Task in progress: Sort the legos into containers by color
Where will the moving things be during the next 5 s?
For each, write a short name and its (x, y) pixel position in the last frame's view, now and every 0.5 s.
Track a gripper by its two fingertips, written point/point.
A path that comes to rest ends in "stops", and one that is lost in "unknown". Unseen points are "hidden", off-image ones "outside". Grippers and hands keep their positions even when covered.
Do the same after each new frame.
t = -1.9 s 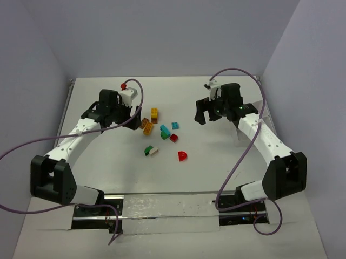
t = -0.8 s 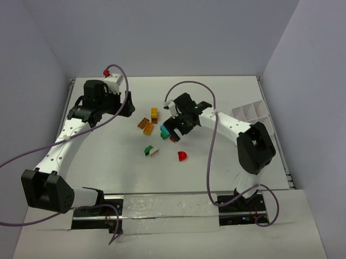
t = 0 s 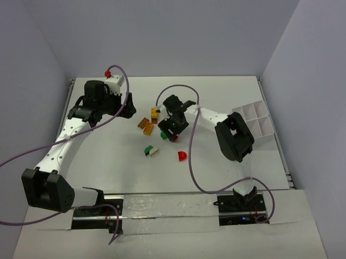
small red square brick: (175, 138) (175, 138) (177, 139) hidden (260, 103) (261, 106) (262, 107) hidden hidden hidden hidden
robot's left gripper: (120, 106)/(136, 110) (120, 107)/(136, 111) (120, 107)/(136, 111) (124, 106)/(140, 111) (127, 105)/(143, 110) (127, 105)/(143, 110) (128, 105)/(143, 110) (128, 104)/(143, 109) (129, 105)/(142, 110) (126, 105)/(138, 108) (126, 104)/(138, 107)
robot's right gripper: (170, 140)/(179, 132) (170, 140)/(176, 134) (172, 140)/(176, 136) (220, 102)/(226, 100) (257, 102)/(263, 101) (258, 105)/(264, 104) (258, 106)/(264, 104) (246, 106)/(263, 102) (193, 141)/(200, 127) (185, 165)/(186, 150) (182, 165)/(180, 150)

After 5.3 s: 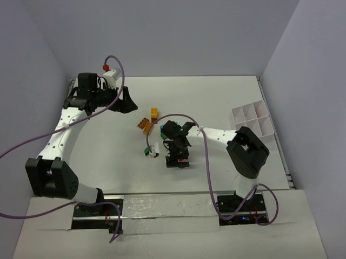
red half-round brick: (182, 156) (182, 157) (182, 157) hidden hidden (258, 108) (258, 110) (258, 111) (258, 113) hidden hidden
robot's right gripper: (181, 168)/(179, 154) (181, 166)/(178, 154) (180, 161)/(179, 154) (182, 147)/(182, 141) (224, 120)/(227, 115) (252, 108)/(256, 104) (256, 107)/(261, 103) (258, 109)/(263, 104) (257, 114)/(265, 103) (250, 110)/(261, 97) (221, 107)/(235, 94)

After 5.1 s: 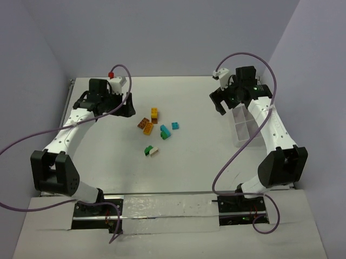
yellow rectangular brick: (148, 128) (148, 128) (148, 128) (149, 129) (157, 123) (164, 118) (172, 124) (175, 126) (199, 113) (235, 103) (251, 106)
robot's left gripper: (121, 110)/(135, 112) (134, 122)/(146, 125) (143, 126)/(153, 128) (145, 130)/(154, 133) (147, 131)/(152, 133) (161, 122)/(165, 125) (170, 129)/(174, 133) (169, 127)/(173, 131) (164, 123)/(176, 134) (158, 112)/(172, 122) (154, 111)/(169, 117)
robot's right gripper: (217, 109)/(231, 98) (211, 119)/(225, 111) (211, 118)/(225, 111) (210, 118)/(225, 111) (200, 117)/(213, 113) (184, 113)/(191, 115) (174, 118)/(180, 120) (173, 123)/(176, 124) (184, 117)/(185, 117) (242, 98)/(247, 98) (250, 105)/(255, 104)

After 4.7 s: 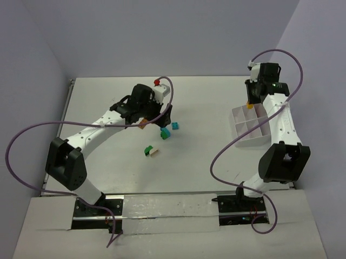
yellow rectangular brick: (250, 104) (252, 108) (252, 108) (248, 115) hidden (247, 115) (247, 115) (247, 115) hidden hidden hidden
yellow rounded brick: hidden (154, 113) (154, 113) (154, 113) (154, 113) (154, 113) (155, 113) (158, 112) (162, 108) (162, 103) (161, 105)
brown flat plate: hidden (155, 119) (155, 119) (155, 119) (155, 119) (155, 119) (155, 118) (159, 117) (162, 114) (161, 110) (159, 113)
joined teal and green bricks: (165, 132) (165, 132) (165, 132) (165, 132) (165, 132) (165, 132) (165, 132) (166, 133) (168, 137) stops
robot's left gripper: (156, 114)/(170, 122) (152, 109)/(168, 114) (148, 109)/(164, 112) (143, 108)/(159, 110) (121, 98)/(138, 96) (109, 100)/(126, 95) (108, 100)/(124, 95) (108, 101)/(124, 96) (122, 108)/(134, 105) (147, 107)/(151, 108) (153, 110)/(155, 110)
robot's right gripper: (250, 101)/(254, 100) (251, 105)/(255, 104) (251, 105)/(255, 104) (240, 106)/(258, 102) (166, 99)/(183, 95) (154, 111)/(170, 109) (149, 114)/(163, 112) (155, 114)/(159, 113) (167, 104)/(172, 104) (165, 107)/(166, 108) (166, 106)/(166, 107)

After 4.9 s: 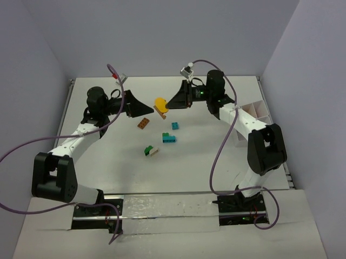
yellow rounded brick: (161, 105) (160, 106) (160, 108) (159, 109) (173, 96) (200, 99) (230, 107) (248, 112) (247, 113) hidden (246, 112)
brown flat plate: (159, 112) (159, 114) (159, 116) (159, 117) (159, 120) (157, 117) (154, 113) (153, 110) (155, 111) (159, 114) (164, 116)
robot's left gripper: (152, 109)/(154, 110) (156, 111)/(157, 112) (157, 112)/(157, 113) (157, 112)/(158, 112) (158, 116)/(158, 116) (151, 104)/(154, 105) (148, 106)/(152, 106) (148, 106)/(152, 107) (150, 107)/(153, 107) (157, 110)/(159, 110) (163, 114)/(165, 113)
robot's right gripper: (166, 106)/(166, 107) (166, 107)/(166, 108) (163, 110)/(164, 111) (164, 110)/(164, 111) (177, 95)/(177, 96) (213, 91)/(218, 91) (245, 107)/(251, 106) (249, 111)/(256, 110) (238, 111)/(253, 109) (186, 116)/(193, 109) (168, 123)/(174, 115)

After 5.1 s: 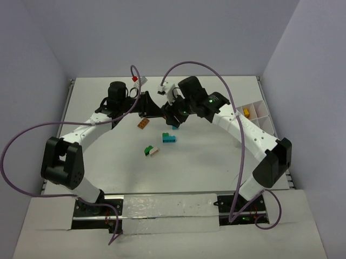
brown flat plate: (165, 117) (166, 116) hidden hidden (241, 115) (240, 118) (237, 120) stops
brown flat plate: (143, 123) (143, 123) (143, 123) (143, 123) (143, 123) (143, 123) (143, 123) (143, 123) (147, 120) (157, 111) (167, 116)
robot's left gripper: (164, 114)/(166, 113) (163, 115)/(168, 112) (139, 98)/(153, 96) (132, 110)/(149, 110) (133, 114)/(149, 115) (133, 115)/(149, 116) (136, 118)/(150, 122) (141, 121)/(151, 125) (144, 122)/(148, 124) (158, 110)/(161, 111) (168, 114)/(171, 116)
robot's right gripper: (167, 123)/(172, 114) (169, 119)/(171, 117) (214, 110)/(217, 109) (236, 113)/(238, 112) (239, 115)/(242, 114) (234, 117)/(245, 114) (221, 109)/(238, 104) (219, 108)/(236, 104) (209, 107)/(225, 103) (187, 108)/(198, 109) (175, 109)/(183, 110)

